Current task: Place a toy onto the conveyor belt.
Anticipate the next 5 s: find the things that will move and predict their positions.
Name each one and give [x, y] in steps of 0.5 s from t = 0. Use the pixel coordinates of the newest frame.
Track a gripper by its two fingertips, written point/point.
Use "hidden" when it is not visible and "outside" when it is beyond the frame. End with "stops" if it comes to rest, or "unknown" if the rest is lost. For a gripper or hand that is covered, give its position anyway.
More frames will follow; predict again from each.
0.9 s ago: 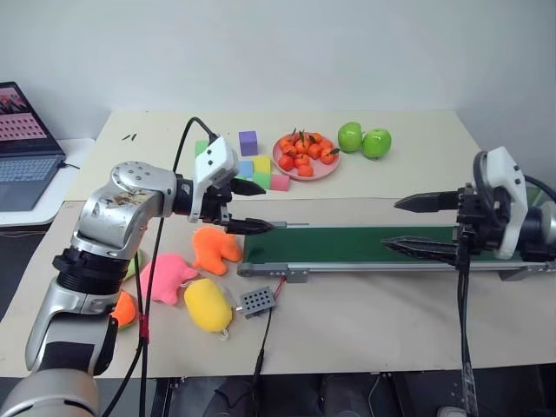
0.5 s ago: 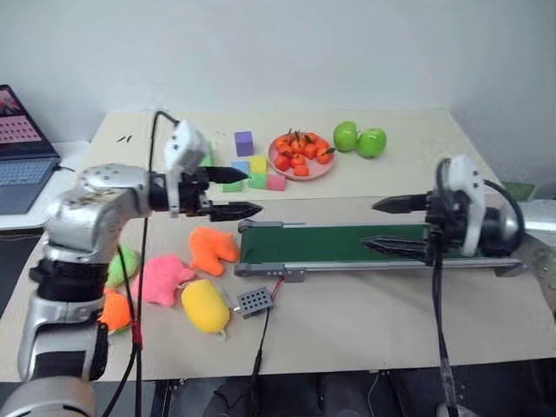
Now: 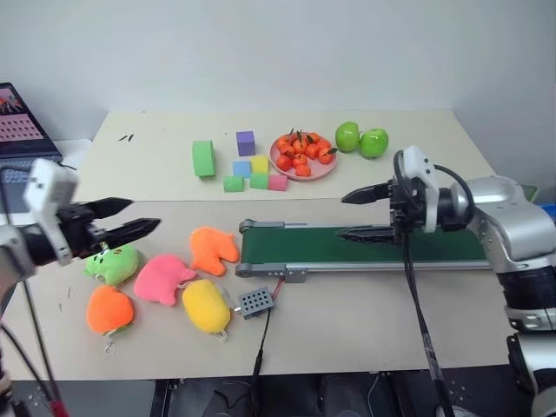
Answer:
orange carrot plush toy: [109, 310] [105, 313] [105, 313] [103, 315] [100, 318] [58, 272] [118, 144] [232, 151] [261, 196] [259, 229] [261, 245]
left gripper: [134, 201]/[162, 220] [59, 284]/[89, 295] [63, 322]/[57, 335] [63, 315]/[64, 341] [91, 303]/[90, 327] [49, 265]/[49, 281] [114, 134]/[114, 150] [230, 142]/[226, 154] [267, 193]/[261, 207] [266, 228]/[260, 241] [268, 245]/[261, 262]
right gripper: [341, 201]/[334, 234] [311, 201]/[318, 235] [289, 201]/[297, 238] [308, 196]/[314, 234] [318, 199]/[323, 236] [320, 201]/[324, 238] [321, 198]/[326, 235] [339, 198]/[337, 235] [342, 196]/[338, 233] stops

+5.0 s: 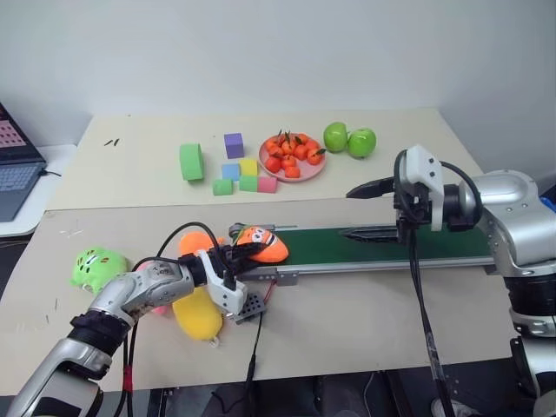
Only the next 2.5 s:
orange carrot plush toy: [261, 245] [309, 240] [355, 236] [406, 235] [460, 234] [493, 232]
left gripper: [268, 245]/[261, 262] [236, 231]/[242, 258] [230, 206]/[243, 238] [244, 173]/[260, 203] [261, 167]/[279, 194] [271, 181]/[288, 206]
right gripper: [346, 195]/[339, 233] [349, 194]/[342, 231] [355, 190]/[346, 227] [346, 183]/[336, 218] [345, 189]/[333, 224] [352, 196]/[340, 230]

